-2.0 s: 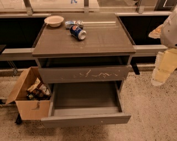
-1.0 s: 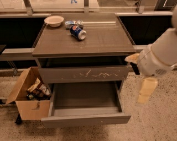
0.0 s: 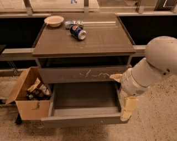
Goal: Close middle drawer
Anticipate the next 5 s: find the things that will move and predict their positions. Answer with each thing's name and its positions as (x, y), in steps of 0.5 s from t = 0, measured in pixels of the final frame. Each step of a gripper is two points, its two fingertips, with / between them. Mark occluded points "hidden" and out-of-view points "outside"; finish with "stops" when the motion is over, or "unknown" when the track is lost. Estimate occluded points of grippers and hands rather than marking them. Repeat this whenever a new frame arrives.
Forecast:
robot gripper: (110, 77)/(124, 119) (110, 93)/(127, 131) (110, 110)/(121, 135) (110, 123)/(115, 134) (112, 125)/(115, 132) (112, 126)/(113, 130) (109, 124)/(110, 128) (108, 124)/(109, 128) (107, 124)/(108, 127) (106, 122)/(110, 132) (104, 118)/(112, 134)

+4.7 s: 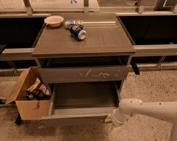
grey middle drawer: (86, 103) (85, 101) (85, 99) (85, 98) (85, 97) (85, 95) (85, 95) (85, 94) (84, 91) stops
robot gripper: (105, 121)/(111, 134) (104, 117)/(112, 134) (103, 112)/(113, 135) (104, 113)/(107, 122) (104, 112)/(106, 115) (104, 110)/(106, 112) (104, 110)/(106, 112) (104, 107)/(107, 115) (102, 98)/(112, 123) (102, 96)/(111, 120) (101, 94)/(110, 117)

